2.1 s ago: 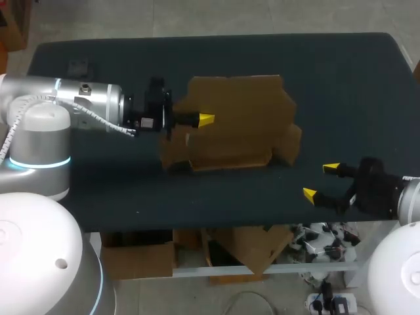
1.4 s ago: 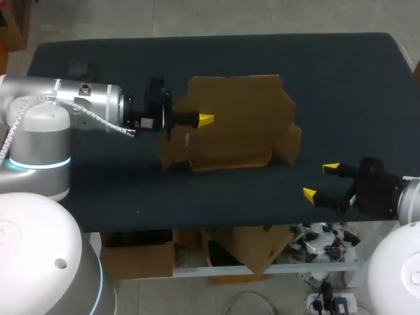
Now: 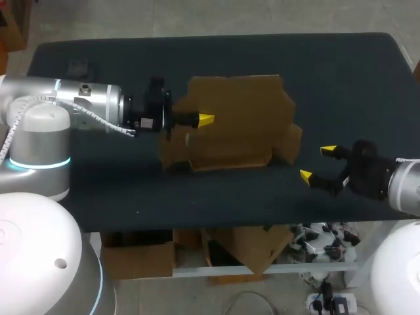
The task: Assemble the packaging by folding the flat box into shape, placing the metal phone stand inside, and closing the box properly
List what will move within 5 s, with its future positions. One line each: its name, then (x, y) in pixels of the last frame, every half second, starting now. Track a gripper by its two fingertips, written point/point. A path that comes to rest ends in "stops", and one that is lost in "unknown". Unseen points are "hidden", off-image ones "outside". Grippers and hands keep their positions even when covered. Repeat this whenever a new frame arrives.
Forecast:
right gripper: (300, 170)/(320, 148) (295, 158)/(310, 142) (289, 150)/(301, 140) (286, 145)/(295, 139) (287, 143)/(292, 141) (285, 144)/(291, 142) (284, 145)/(290, 143) (277, 150)/(287, 144) (271, 153)/(282, 145) (265, 157)/(277, 148) (259, 161)/(271, 152)

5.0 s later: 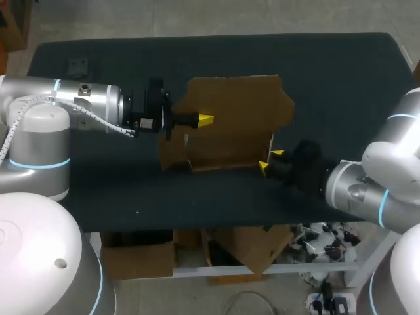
right gripper: (259, 161)/(271, 152) (254, 166)/(268, 155) (259, 174)/(273, 162) (266, 177)/(282, 167) (277, 177)/(292, 165) (288, 177)/(302, 164) (294, 173)/(305, 160) (294, 166)/(301, 153) (289, 159)/(293, 146) (284, 156)/(287, 143) (279, 155)/(281, 142)

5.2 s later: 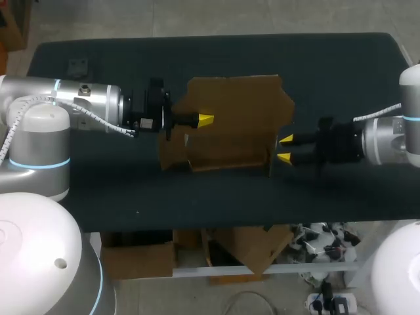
right gripper: (277, 155)/(279, 142) (274, 154)/(276, 140) (270, 152)/(274, 139) (268, 152)/(271, 139) (265, 152)/(270, 139) (263, 149)/(270, 136) (262, 148)/(270, 136) (260, 147)/(269, 136) (259, 146)/(269, 135) (258, 144)/(268, 134) (258, 142)/(268, 133)

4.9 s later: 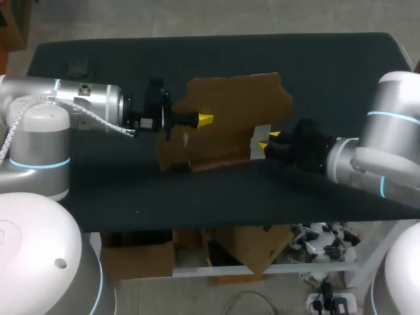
left gripper: (213, 119)/(212, 121) (213, 119)/(212, 121) (213, 119)/(212, 121) (213, 119)/(212, 121) (213, 119)/(212, 121) (213, 119)/(212, 121) (213, 119)/(212, 121) (213, 119)/(212, 121) (213, 119)/(212, 121) (213, 119)/(211, 121) (209, 121)/(206, 112)
right gripper: (258, 142)/(268, 133) (257, 140)/(267, 133) (256, 139)/(267, 132) (255, 138)/(266, 131) (255, 137)/(265, 131) (254, 135)/(265, 130) (253, 134)/(263, 129) (254, 132)/(263, 128) (254, 131)/(262, 128) (255, 130)/(262, 127) (258, 131)/(264, 129)

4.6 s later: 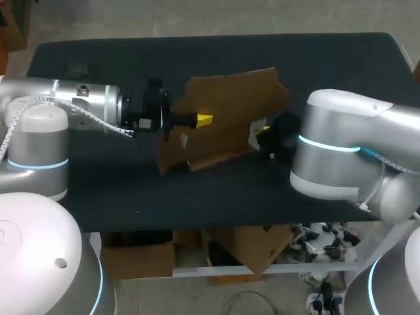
cardboard box: (223, 119) (226, 122) (230, 125) (234, 128) (243, 131) (253, 134) (257, 126) (261, 117) (264, 101) (259, 101) (255, 102)
left gripper: (213, 119)/(211, 121) (208, 121)/(205, 110) (204, 124)/(199, 100) (198, 126)/(191, 91) (184, 127)/(180, 90) (171, 127)/(168, 89) (161, 127)/(159, 89) (151, 126)/(151, 89) (148, 123)/(147, 86) (146, 121)/(144, 85) (143, 123)/(141, 86)
right gripper: (255, 130)/(262, 127) (258, 132)/(265, 129) (262, 133)/(268, 132) (266, 134)/(272, 133) (273, 132)/(279, 131) (280, 131)/(286, 129) (281, 129)/(287, 129) (282, 127)/(287, 129) (289, 125)/(295, 127) (291, 131)/(296, 130) (291, 132)/(297, 132)

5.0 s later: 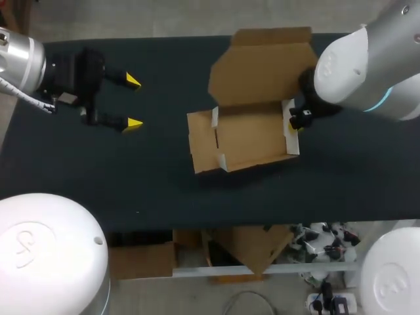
cardboard box: (255, 102) (251, 104) (247, 111) (245, 116) (245, 117) (243, 118) (241, 120) (239, 124) (237, 128) stops
left gripper: (143, 123)/(141, 86) (141, 125)/(138, 89) (141, 130)/(139, 94) (141, 133)/(140, 97) stops
right gripper: (291, 132)/(297, 132) (293, 140)/(298, 140) (291, 147)/(297, 147) (291, 152)/(296, 152) (290, 154)/(296, 153) (289, 154)/(295, 153) (288, 156)/(294, 155) (288, 160)/(293, 159) (286, 162)/(291, 161) (284, 160)/(290, 160) (282, 159)/(287, 158)

